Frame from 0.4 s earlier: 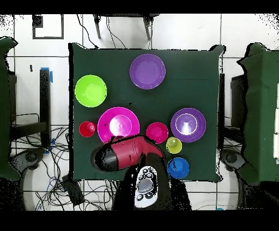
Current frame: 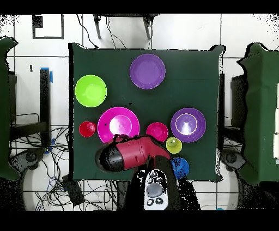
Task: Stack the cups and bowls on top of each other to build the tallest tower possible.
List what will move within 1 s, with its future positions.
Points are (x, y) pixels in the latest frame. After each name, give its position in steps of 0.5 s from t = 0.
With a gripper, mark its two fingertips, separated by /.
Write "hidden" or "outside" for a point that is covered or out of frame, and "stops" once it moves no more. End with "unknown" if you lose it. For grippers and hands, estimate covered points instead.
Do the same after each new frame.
gripper: (127, 137)/(136, 139) (122, 135)/(131, 137) (114, 139)/(123, 141)

